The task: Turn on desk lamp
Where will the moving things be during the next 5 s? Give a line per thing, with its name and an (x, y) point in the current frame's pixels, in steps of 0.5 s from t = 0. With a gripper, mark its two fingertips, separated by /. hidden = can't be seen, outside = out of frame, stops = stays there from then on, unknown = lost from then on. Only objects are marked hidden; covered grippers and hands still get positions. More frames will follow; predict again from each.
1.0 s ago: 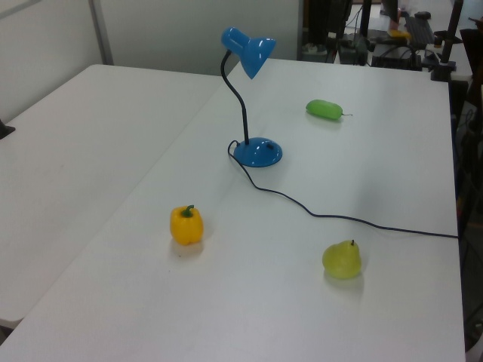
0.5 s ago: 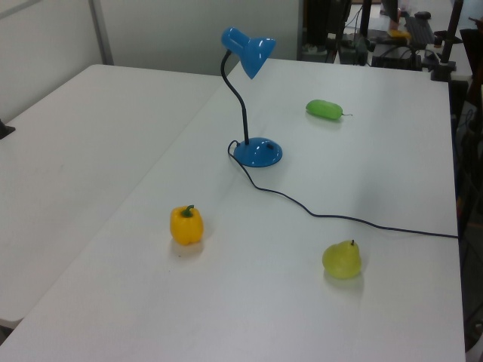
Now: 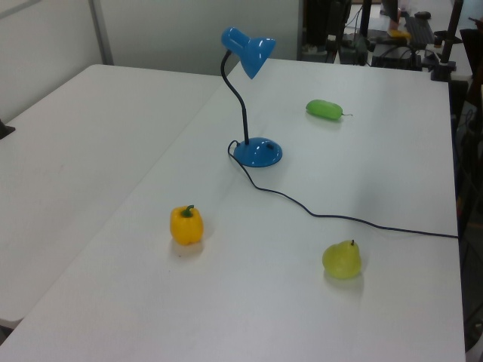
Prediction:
gripper: (336, 41)/(329, 51) (335, 44)/(329, 54) (333, 50)/(330, 55) (332, 53)/(331, 53) (331, 53)/(331, 54) (332, 56)/(332, 56) (327, 77)/(327, 77) (316, 102)/(316, 102) (302, 113)/(302, 113) (286, 120)/(286, 120) (276, 129)/(276, 129)

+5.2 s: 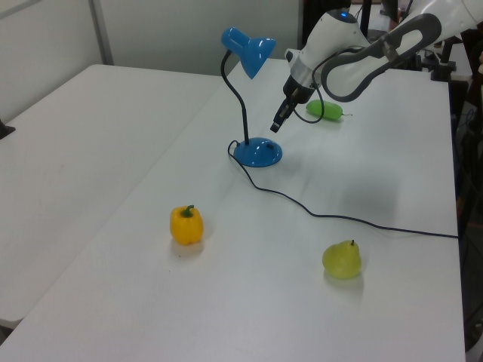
gripper: (273, 130)/(273, 130) (273, 136)/(273, 136) (270, 142)/(270, 142) (267, 144)/(267, 144) (266, 144)/(266, 144) (266, 144)/(266, 144) (274, 147)/(274, 147) (322, 129)/(321, 134) (347, 74)/(338, 87) (346, 46)/(333, 56) (336, 43)/(327, 53)

